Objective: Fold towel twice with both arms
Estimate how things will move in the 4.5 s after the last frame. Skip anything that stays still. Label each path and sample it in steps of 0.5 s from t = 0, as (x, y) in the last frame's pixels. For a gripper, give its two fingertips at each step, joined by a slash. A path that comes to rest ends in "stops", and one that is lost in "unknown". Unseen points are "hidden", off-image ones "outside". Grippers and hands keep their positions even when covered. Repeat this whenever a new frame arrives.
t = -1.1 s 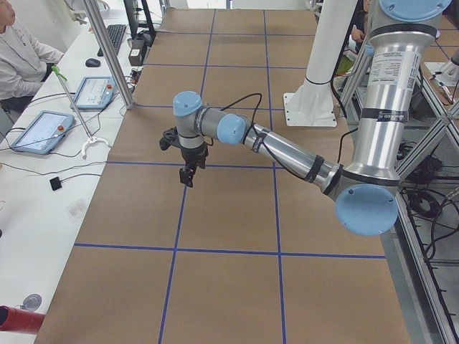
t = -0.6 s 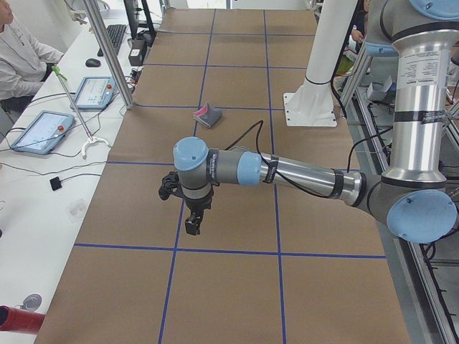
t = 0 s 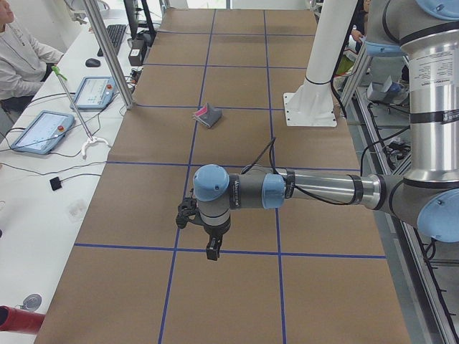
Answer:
robot's left gripper: (216, 256)/(223, 230) (218, 254)/(225, 228) (225, 251)/(229, 224) stops

